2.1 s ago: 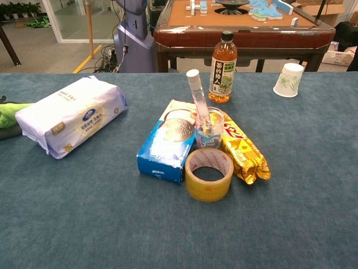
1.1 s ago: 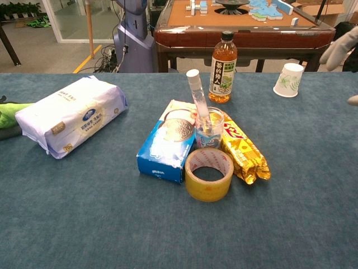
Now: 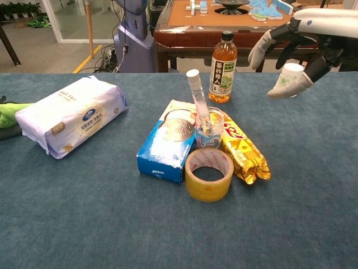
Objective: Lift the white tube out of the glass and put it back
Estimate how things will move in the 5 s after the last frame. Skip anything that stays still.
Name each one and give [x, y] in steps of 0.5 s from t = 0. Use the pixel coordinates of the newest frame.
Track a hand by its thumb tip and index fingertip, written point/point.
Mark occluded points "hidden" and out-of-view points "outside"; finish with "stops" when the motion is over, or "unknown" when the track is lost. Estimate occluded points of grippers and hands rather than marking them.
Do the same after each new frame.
clear test tube with white cap: [201, 106] [201, 106] [201, 106] [201, 106] [201, 106] [201, 106] [202, 107] [202, 106] [205, 101] [211, 88] [219, 68]
five-fingered robot hand: [268, 94]/[253, 68] [248, 101]/[234, 75] [225, 109]/[213, 85] [213, 115]/[206, 89] [208, 118]/[202, 92] [206, 117]/[201, 97] [206, 116]/[200, 99] [205, 116]/[200, 100] [206, 112]/[203, 99] [211, 96]/[209, 86] [218, 72]/[216, 65]

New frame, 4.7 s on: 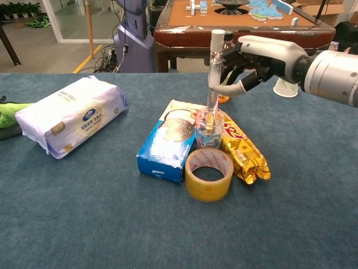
clear test tube with white cap: [214, 82] [222, 59] [226, 42] [228, 36] [233, 38] [241, 37] [252, 40] [270, 48] [273, 50] [284, 45] [287, 50]
five-fingered robot hand: [213, 89]/[211, 79] [222, 61]/[219, 56] [228, 39]/[224, 36] [231, 33]/[227, 30] [235, 36]/[231, 31] [242, 36]/[238, 32] [254, 38]/[249, 34] [271, 49]/[267, 43] [274, 51]/[269, 45] [285, 48]/[280, 41] [288, 52]/[282, 45]

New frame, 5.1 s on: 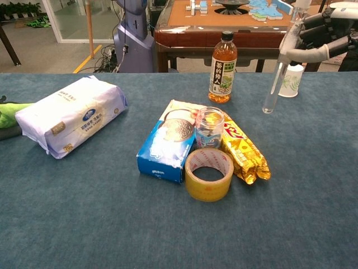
clear test tube with white cap: [286, 51] [286, 47] [298, 48] [296, 50] [284, 47] [249, 41] [220, 47] [218, 62] [217, 76] [221, 96] [222, 103]
five-fingered robot hand: [288, 54]/[282, 47] [288, 47]/[282, 41] [299, 53]/[294, 45] [297, 54]/[292, 47] [285, 50]/[280, 43] [251, 41]/[245, 35] [221, 48]/[216, 41] [218, 66]/[214, 59] [217, 84]/[212, 77] [220, 98]/[208, 70] [275, 61]/[264, 38]

